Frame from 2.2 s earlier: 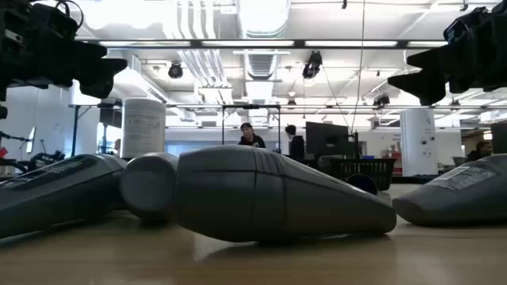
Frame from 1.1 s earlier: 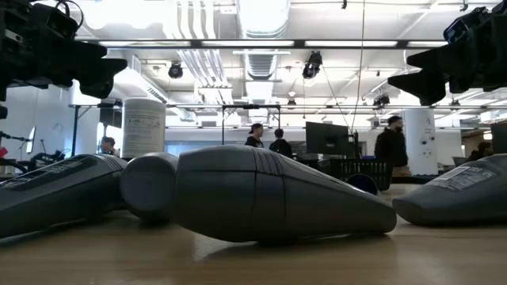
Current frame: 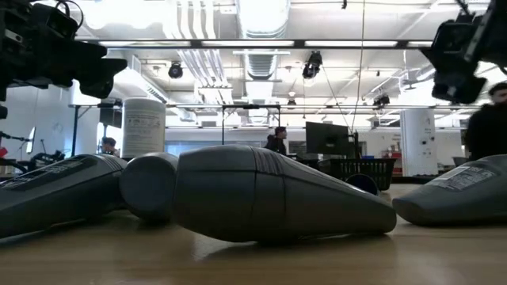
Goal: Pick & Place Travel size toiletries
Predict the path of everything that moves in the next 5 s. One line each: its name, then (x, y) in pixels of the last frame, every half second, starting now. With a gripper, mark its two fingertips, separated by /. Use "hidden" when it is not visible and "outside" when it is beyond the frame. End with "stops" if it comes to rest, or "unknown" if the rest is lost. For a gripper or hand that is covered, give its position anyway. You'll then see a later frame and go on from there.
small blue toiletry tube: hidden hidden hidden hidden hidden hidden (451, 124) (368, 127) (356, 142) hidden hidden
robot's right gripper: outside/(424, 53) outside outside outside outside outside (425, 108)/(426, 108) (364, 134)/(365, 135) (354, 162)/(355, 162) (340, 158)/(352, 164) (324, 123)/(340, 136)

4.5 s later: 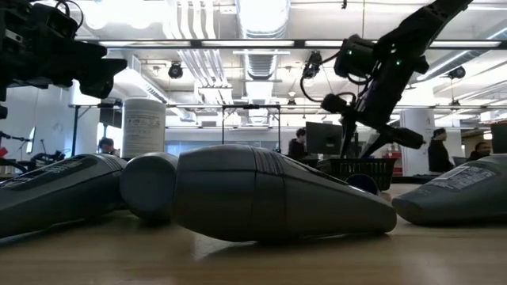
small green bottle: hidden hidden hidden hidden hidden (485, 162) (410, 152) (317, 141) hidden hidden hidden
robot's left gripper: (119, 70)/(99, 59) (119, 70)/(99, 59) (119, 70)/(99, 59) (119, 70)/(99, 59) (119, 70)/(99, 59) (119, 70)/(99, 59) (119, 70)/(99, 59) (119, 71)/(99, 59) (106, 60)/(76, 48) (101, 57)/(69, 44) (101, 56)/(69, 43)
robot's right gripper: (340, 158)/(352, 164) (324, 123)/(340, 136) (412, 131)/(426, 144) outside outside outside (352, 79)/(364, 90) (281, 118)/(292, 125) (267, 153)/(285, 162) (286, 123)/(315, 133) (386, 92)/(390, 108)

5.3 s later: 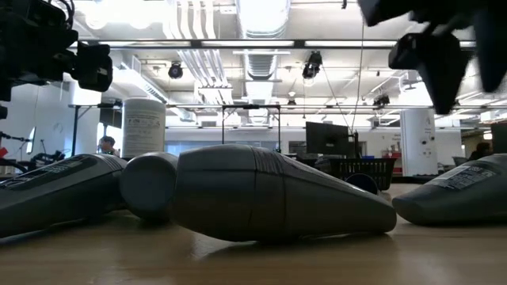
gray tapered bottle: (485, 192) (485, 192) (485, 195) (427, 117) (349, 27) (303, 44) (256, 61) (246, 80) (244, 99) (242, 115) hidden
robot's right gripper: (505, 96)/(454, 115) outside/(474, 172) outside/(489, 221) outside/(467, 170) (273, 11)/(290, 40) (233, 56)/(250, 74) (231, 66)/(246, 82) (229, 68)/(244, 85) (221, 108)/(237, 124) (225, 116)/(240, 130) (196, 141)/(216, 159)

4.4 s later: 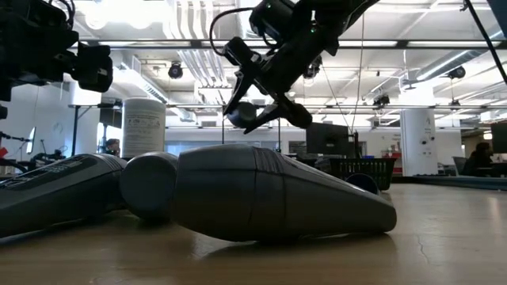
robot's right gripper: (226, 116)/(241, 130) (202, 147)/(221, 162) (202, 144)/(231, 165) (274, 96)/(287, 122) (328, 72)/(307, 101) (325, 62)/(301, 83) (306, 52)/(286, 63) (295, 66)/(278, 72) (296, 64)/(275, 72) stops

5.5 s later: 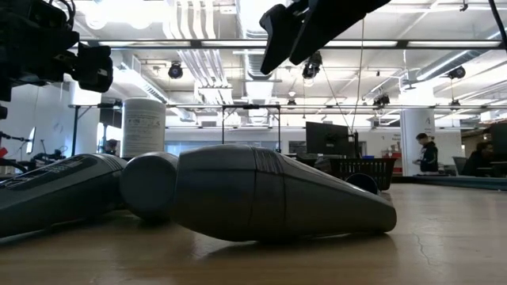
robot's right gripper: (292, 63)/(265, 73) (289, 61)/(263, 71) (288, 61)/(262, 71) (241, 24)/(226, 41) outside/(224, 37) (279, 7)/(275, 64) outside/(300, 27) (345, 44)/(289, 104) (319, 52)/(273, 107) (314, 134)/(276, 153) (300, 171)/(270, 173)

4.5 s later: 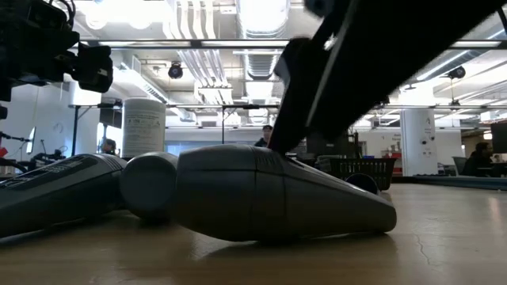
gray tapered bottle: (279, 195) (279, 195) (279, 195) (279, 194) (278, 191) (280, 189) (298, 117) (254, 104) (228, 127) (225, 155) (232, 159)
robot's right gripper: (314, 134)/(276, 153) (300, 171)/(270, 173) (300, 234)/(270, 211) (283, 234)/(263, 215) (271, 231)/(270, 224) (280, 233)/(278, 228) (292, 139)/(289, 154) (229, 92)/(248, 106) (214, 127)/(231, 140) (207, 147)/(228, 158) (220, 134)/(244, 145)

